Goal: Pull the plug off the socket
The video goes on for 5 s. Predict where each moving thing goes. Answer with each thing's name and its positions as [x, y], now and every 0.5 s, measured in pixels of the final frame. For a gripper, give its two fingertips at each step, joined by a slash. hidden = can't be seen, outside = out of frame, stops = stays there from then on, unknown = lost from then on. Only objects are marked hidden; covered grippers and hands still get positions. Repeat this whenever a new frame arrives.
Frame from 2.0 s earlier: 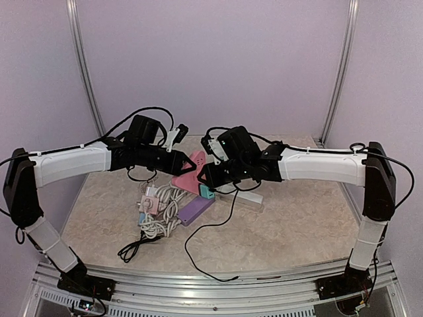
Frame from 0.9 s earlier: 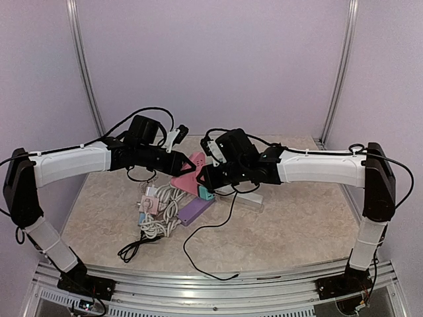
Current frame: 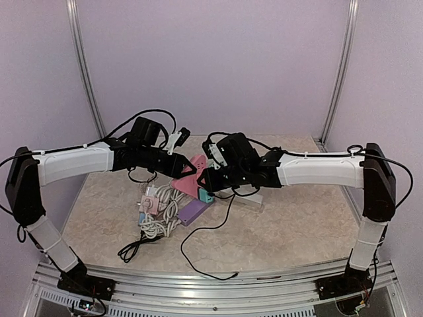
pink triangular power socket: [191, 177] [192, 178] [192, 176] [194, 174] [195, 175] [196, 176] [196, 176] [196, 173] [188, 175] [183, 167] [159, 146]
pink charger plug: [205, 180] [208, 180] [208, 179] [206, 178] [209, 178] [211, 179] [211, 179] [209, 176] hidden [228, 167] [258, 190]
teal charger plug with black cable: [206, 195] [206, 195] [206, 194] [207, 193] [208, 193] [210, 194] [210, 194] [209, 191] [201, 191] [196, 183] [175, 159]
robot's left gripper: [191, 169]/[196, 171] [192, 169]/[197, 171] [192, 168]/[197, 169] [193, 166]/[198, 168] [193, 166]/[198, 168] [195, 167]/[200, 168] [195, 167]/[200, 168] [194, 164]/[200, 165] [186, 166]/[192, 168] [184, 161]/[189, 162] [151, 141]/[156, 141]
robot's right gripper: [199, 182]/[205, 180] [201, 182]/[206, 181] [201, 180]/[207, 179] [201, 179]/[208, 178] [202, 179]/[209, 178] [205, 180]/[211, 179] [205, 180]/[210, 179] [204, 177]/[211, 176] [210, 174]/[217, 173] [221, 156]/[228, 155] [253, 200]/[259, 199]

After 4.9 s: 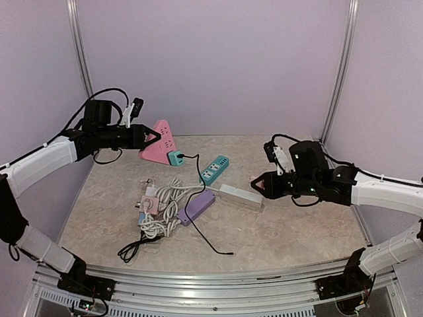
pink triangular power socket: [159, 145] [158, 151] [157, 155] [157, 155] [160, 155] [176, 155] [176, 159] [176, 163] stops
pink charger plug: [258, 184] [257, 213] [256, 233] [257, 237] stops
teal charger plug with black cable: [175, 158] [173, 164] [172, 169] [172, 169] [175, 169] [192, 169] [191, 172] stops
robot's left gripper: [156, 137]/[161, 137] [151, 148]/[156, 147] [152, 147]/[156, 147] [152, 147]/[156, 147] [154, 148]/[158, 148] [172, 146]/[176, 145] [171, 152]/[174, 150] [173, 155]/[176, 153] stops
robot's right gripper: [252, 184]/[257, 183] [250, 228]/[255, 226] [249, 235]/[255, 234] [248, 237]/[260, 233] [250, 232]/[272, 226] [242, 187]/[264, 182] [207, 184]/[225, 178] [190, 183]/[205, 177] [185, 180]/[197, 175] [184, 176]/[192, 174] [185, 176]/[192, 174]

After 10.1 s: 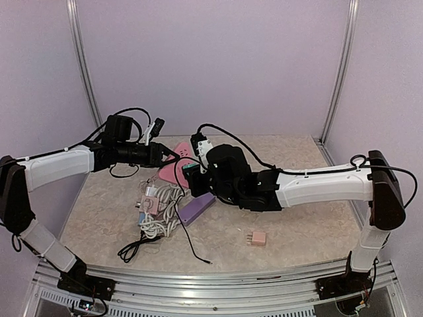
pink triangular power socket: [180, 167] [166, 155] [163, 151] [165, 152] [169, 155] [175, 158] [190, 162] [206, 167] [234, 183] [268, 205] [274, 220]
teal charger plug with black cable: [191, 170] [240, 133] [292, 136] hidden [290, 212] [281, 219] [274, 221] [268, 224] [265, 225] [264, 225] hidden
robot's left gripper: [175, 159]/[179, 158] [163, 147]/[167, 147] [157, 142]/[161, 141] [160, 144]/[164, 143] [163, 145]/[167, 144] [167, 148]/[171, 147] [168, 149]/[172, 149] [189, 150]/[192, 149] [241, 178]/[245, 177] [266, 197]/[271, 196] [269, 208]/[279, 209]
robot's right gripper: [184, 172]/[191, 170] [219, 141]/[227, 139] [297, 131]/[305, 130] [296, 185]/[303, 185] [283, 212]/[289, 213] [276, 216]/[285, 219] [278, 209]/[300, 215] [293, 179]/[315, 185] [296, 174]/[317, 179] [297, 169]/[318, 175] [300, 168]/[320, 175]

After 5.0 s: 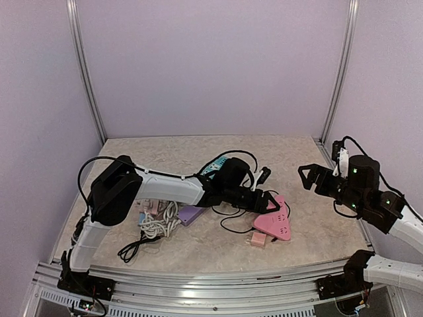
pink triangular power socket: [274, 220] [279, 227] [280, 228] stops
pink cube socket: [149, 205] [149, 205] [149, 205] [149, 205] [149, 205] hidden hidden hidden hidden hidden [184, 177]
white charger plug: hidden [151, 192] [151, 192] hidden [151, 192] hidden hidden hidden hidden hidden [193, 166]
blue plug with black cable: [143, 219] [143, 219] [143, 219] [143, 219] [143, 219] [143, 219] [143, 219] [143, 219] [143, 218] [154, 198] [171, 183]
purple power strip: [196, 208] [196, 208] [196, 208] [196, 208] [196, 208] [196, 208] [196, 208] [196, 208] [196, 208] [202, 208] [212, 208]
teal power strip: [214, 170] [214, 170] [214, 170] [214, 170] [214, 170] [214, 170] [214, 170] [214, 170] [214, 170] [221, 167] [230, 163]
white power strip: hidden [241, 196] [241, 196] [241, 196] [241, 196] [241, 196] [241, 196] [241, 196] [241, 196] [251, 197] [267, 202]
robot's left gripper: [269, 208]/[279, 209] [248, 181]/[268, 187] [185, 174]/[208, 175] [135, 192]/[157, 185] [135, 207]/[159, 203] [140, 205]/[161, 204] [141, 207]/[159, 208] [141, 209]/[160, 210] [142, 207]/[159, 209] [152, 174]/[167, 176] [174, 172]/[185, 176]
robot's right gripper: [300, 168]/[320, 175] [299, 169]/[321, 174] [279, 178]/[300, 177] [266, 185]/[287, 183] [264, 185]/[284, 184] [264, 184]/[285, 183] [265, 183]/[285, 182] [265, 182]/[286, 182] [268, 181]/[289, 181] [268, 177]/[288, 177] [248, 179]/[267, 178]

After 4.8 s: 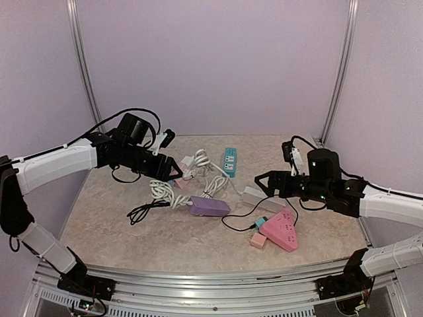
pink cube socket: [180, 175] [191, 182] [190, 185] [189, 188] [188, 190] stops
white charger plug: [188, 162] [203, 174] [203, 176] [202, 179] [202, 182] stops
blue plug with black cable: [171, 183] hidden hidden hidden [174, 197] [173, 197] stops
purple power strip: [210, 207] [217, 212] [215, 214] [213, 216] [211, 218] [211, 219] [211, 219] [211, 219] stops
white power strip: [264, 199] [275, 207] [276, 207] stops
robot's left gripper: [169, 172]/[182, 174] [183, 178]/[192, 189] [184, 186]/[193, 202] [181, 183]/[189, 200] stops
robot's right gripper: [255, 180]/[274, 179] [242, 170]/[261, 169] [226, 182]/[238, 180] [214, 184]/[224, 183] [211, 184]/[220, 184] [203, 184]/[210, 184] [198, 181]/[203, 183] [200, 180]/[203, 182] stops

